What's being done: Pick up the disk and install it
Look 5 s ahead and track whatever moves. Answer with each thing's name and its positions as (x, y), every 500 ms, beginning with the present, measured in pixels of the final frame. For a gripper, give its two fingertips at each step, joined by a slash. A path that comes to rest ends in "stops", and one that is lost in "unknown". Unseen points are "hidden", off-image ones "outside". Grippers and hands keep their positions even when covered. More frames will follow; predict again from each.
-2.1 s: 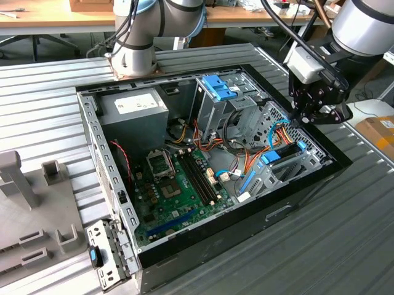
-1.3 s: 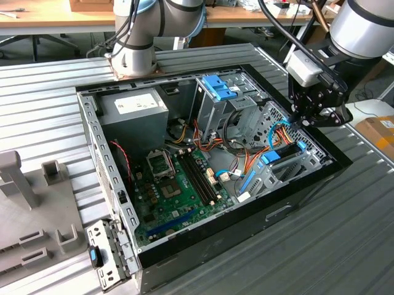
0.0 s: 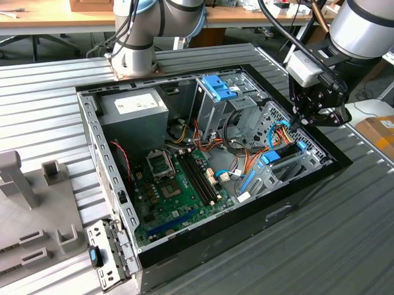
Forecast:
gripper: (298, 122)/(299, 124) (298, 123)/(299, 124) (298, 125)/(300, 127) (296, 126)/(298, 128) (296, 127)/(298, 129) (300, 133)/(301, 135) (299, 136)/(300, 138) (298, 135)/(300, 137) (297, 134)/(301, 139) (293, 129)/(298, 136) (294, 126)/(300, 134)

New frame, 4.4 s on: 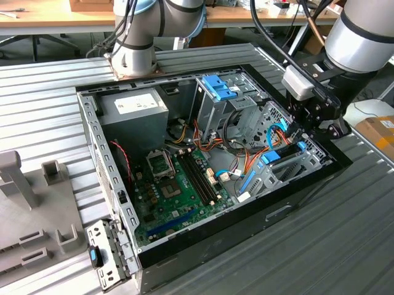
gripper: (294, 131)/(300, 138) (293, 127)/(299, 135) (297, 122)/(303, 130) (297, 119)/(303, 127) (296, 121)/(302, 129) (294, 119)/(299, 126) (295, 118)/(301, 125) (295, 118)/(301, 125) (293, 118)/(299, 126) (294, 116)/(299, 124) (297, 117)/(303, 124)

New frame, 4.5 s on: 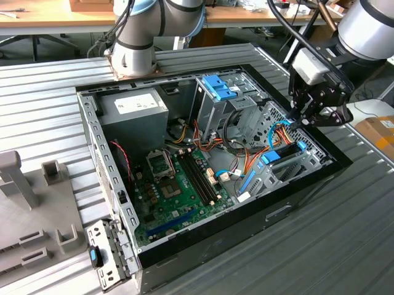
gripper: (294, 116)/(299, 124) (297, 117)/(303, 124) (298, 118)/(304, 126) (296, 121)/(302, 129) (295, 124)/(301, 132) (296, 126)/(302, 133) (296, 127)/(302, 134) (295, 128)/(301, 135) (296, 128)/(301, 134) stops

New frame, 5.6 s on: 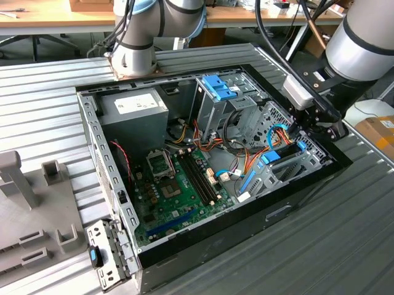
gripper: (296, 131)/(297, 133) (295, 132)/(297, 135) (295, 135)/(297, 137) (294, 138)/(296, 140) (294, 138)/(296, 140) (293, 139)/(294, 141) (291, 141)/(293, 143) stops

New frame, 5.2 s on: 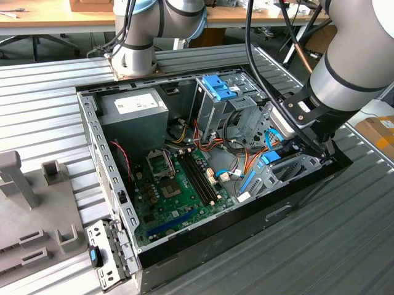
gripper: (290, 143)/(292, 145) (289, 142)/(291, 145) (290, 142)/(291, 144) (289, 144)/(290, 146) (288, 144)/(290, 147) (288, 145)/(289, 147) (287, 145)/(289, 147) (287, 145)/(289, 148) (286, 144)/(290, 149) (289, 139)/(294, 145) (296, 130)/(300, 136)

